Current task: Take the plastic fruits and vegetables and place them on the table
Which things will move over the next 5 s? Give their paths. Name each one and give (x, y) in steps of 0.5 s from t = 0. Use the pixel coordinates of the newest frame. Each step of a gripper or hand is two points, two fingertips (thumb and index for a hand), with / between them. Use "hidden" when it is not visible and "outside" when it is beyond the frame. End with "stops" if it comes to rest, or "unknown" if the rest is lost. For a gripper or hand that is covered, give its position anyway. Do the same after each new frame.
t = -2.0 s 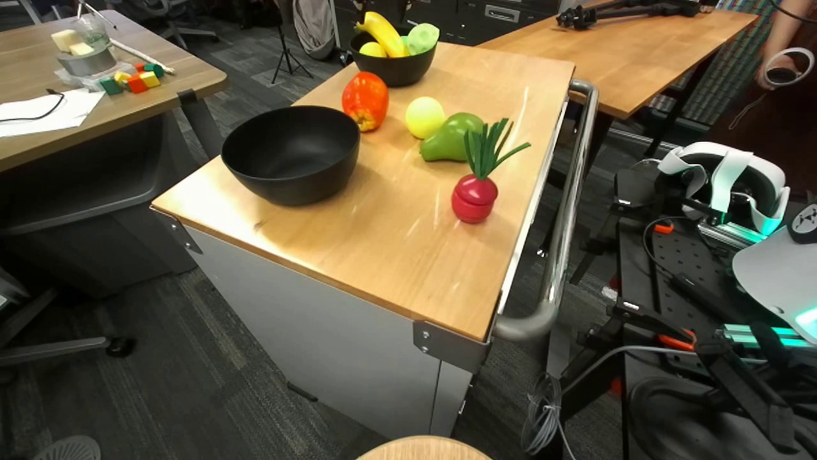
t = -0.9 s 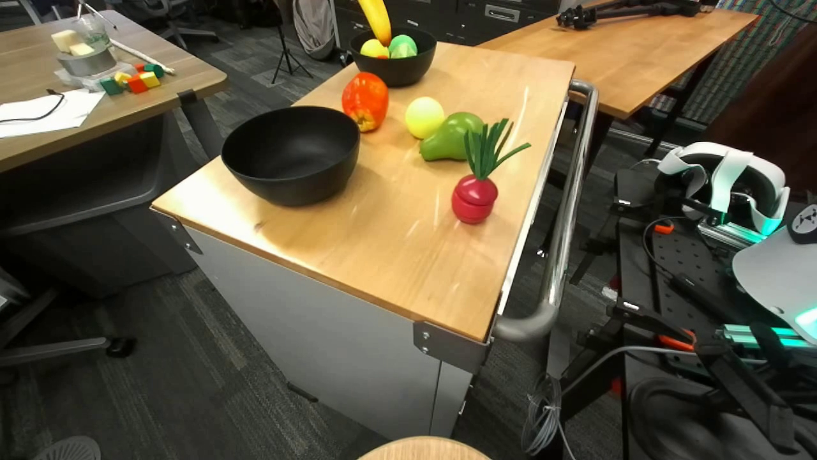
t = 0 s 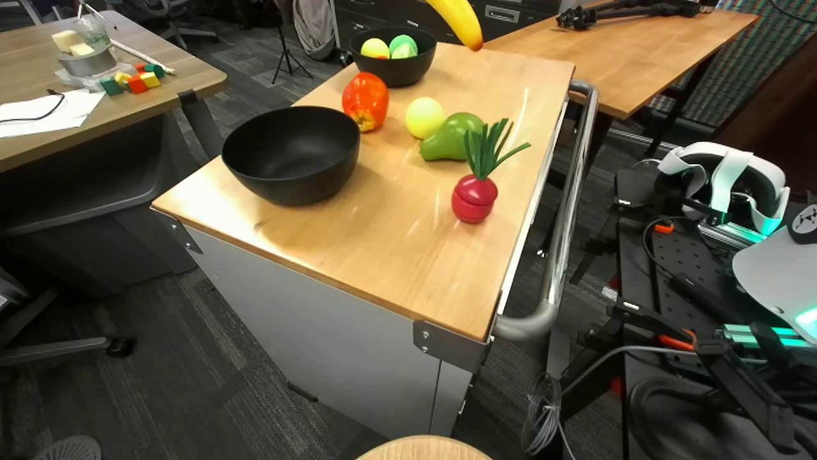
yellow plastic banana: (453, 13) (488, 44) (489, 75) (481, 89) (475, 98) stops
green plastic lime: (403, 49) (403, 49) (403, 49) (403, 49) (403, 49) (403, 49) (403, 49) (403, 48) (393, 46) (380, 46) (373, 45)
human hand: outside outside outside outside outside outside (775, 38)/(764, 50) (769, 49)/(759, 62) (766, 51)/(757, 63) (769, 57)/(760, 70) (770, 65)/(761, 78)
gripper: outside (478, 38)/(467, 50) (482, 62)/(471, 76) (464, 23)/(434, 38) outside outside (430, 36)/(411, 36) (426, 45)/(406, 46) (412, 43)/(412, 43) (416, 40)/(409, 41) (421, 44)/(393, 45)

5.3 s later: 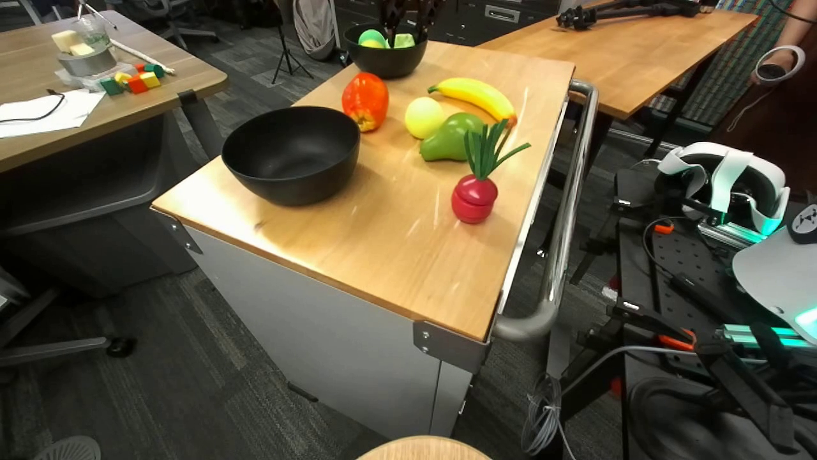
pale green plastic cabbage: (401, 47) (395, 47) (391, 33) hidden hidden hidden (471, 69) stops
green plastic lime: (371, 43) (366, 46) (369, 47) (390, 45) (392, 45) (394, 45) stops
human hand: (770, 69)/(761, 82) (783, 40)/(770, 51) outside outside outside outside outside outside (731, 52)/(723, 65) (745, 56)/(740, 69) (751, 60)/(746, 73)
gripper: (415, 44)/(392, 44) (408, 44)/(401, 44) (400, 18)/(396, 18) outside outside (489, 47)/(481, 46) outside outside (388, 13)/(370, 11) (393, 33)/(380, 33) (412, 33)/(377, 35)

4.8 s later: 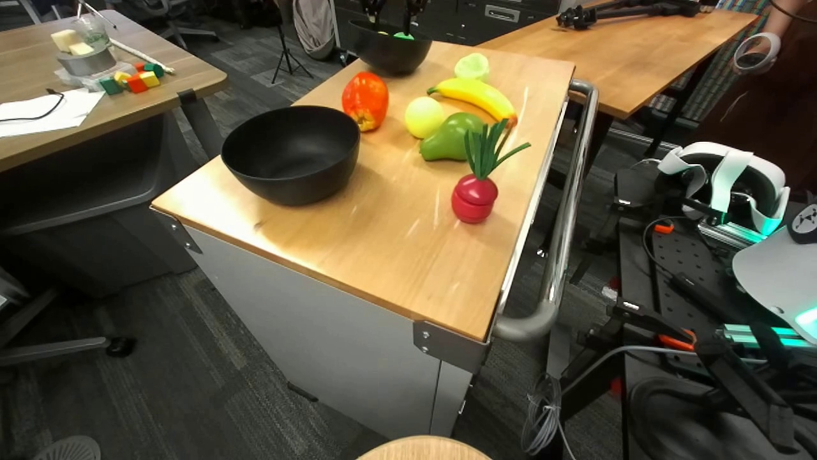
green plastic lime: (402, 43) (396, 43) (397, 41) (392, 41) (393, 41) (393, 41) (392, 41) (391, 41) (387, 37) (381, 19) (391, 24)
human hand: (753, 56)/(747, 69) (748, 66)/(744, 79) (746, 68)/(743, 81) outside (779, 11)/(770, 23) (767, 29)/(762, 42) (755, 50)/(754, 63) (747, 66)/(749, 80) (754, 64)/(756, 78) outside outside
gripper: (405, 33)/(377, 34) (416, 36)/(380, 39) (410, 42)/(394, 45) (394, 32)/(393, 32) outside outside/(398, 1) (424, 27)/(385, 23) (409, 38)/(380, 34) (400, 41)/(380, 38) (392, 13)/(370, 7) (403, 8)/(378, 1)

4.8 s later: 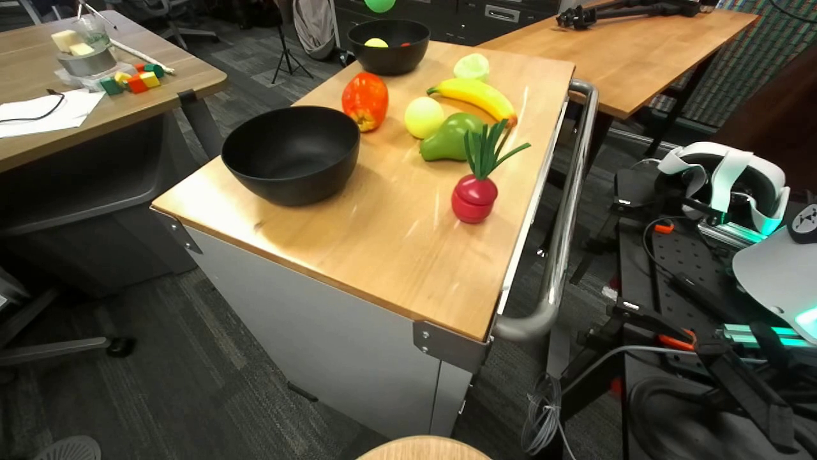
green plastic lime: (379, 1) (408, 56) (435, 86) (455, 94) (448, 92) (438, 89) stops
human hand: outside outside outside (755, 12)/(746, 25) (742, 46)/(733, 59) (745, 63)/(732, 75) (752, 72)/(739, 83) (752, 48)/(750, 62) (749, 42)/(754, 56) (748, 51)/(753, 65) (754, 59)/(755, 73)
gripper: outside (421, 58)/(399, 56) (445, 72)/(416, 75) outside outside (409, 26)/(373, 24) (401, 42)/(368, 42) (400, 56)/(369, 57) (413, 42)/(374, 42) (417, 34)/(382, 32) (418, 38)/(384, 36)

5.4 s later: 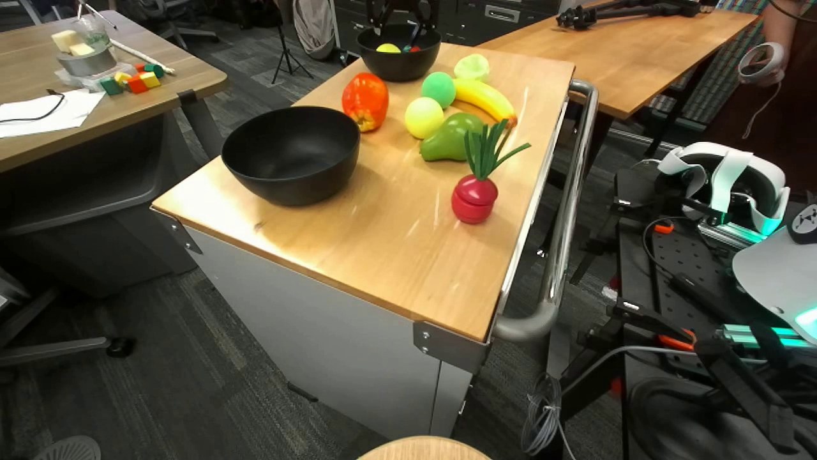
yellow plastic lemon: (388, 55) (389, 56) (386, 55) (386, 56) (387, 51) hidden hidden (464, 38) (462, 45) (460, 52) (460, 54)
human hand: (758, 66)/(757, 82) (755, 58)/(757, 75) (758, 66)/(760, 82) (761, 62)/(759, 77) (780, 4)/(767, 11) outside outside outside outside (777, 15)/(767, 28) (769, 35)/(757, 47)
gripper: (412, 49)/(383, 47) (405, 55)/(377, 53) (401, 59)/(371, 56) (398, 61)/(374, 58) (397, 55)/(376, 53) outside outside (473, 37)/(454, 35) (475, 43)/(447, 43) outside (432, 9)/(397, 2)

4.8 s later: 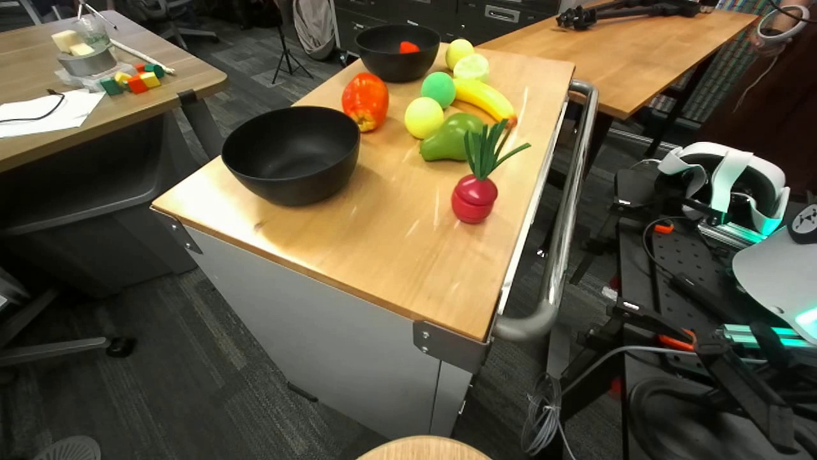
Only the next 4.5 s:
red plastic strawberry: (408, 50) (408, 50) (408, 49) (406, 49) (401, 46) hidden hidden (566, 23) (556, 46) (552, 63)
human hand: (771, 28)/(758, 41) (767, 45)/(756, 57) (767, 62)/(757, 74) (779, 56)/(767, 68) outside outside outside outside outside outside
gripper: outside (420, 28)/(390, 24) (419, 42)/(391, 42) (416, 52)/(397, 55) (412, 54)/(393, 55) (417, 14)/(396, 5) outside (572, 14)/(554, 19) (561, 48)/(543, 54) (555, 47)/(533, 55)

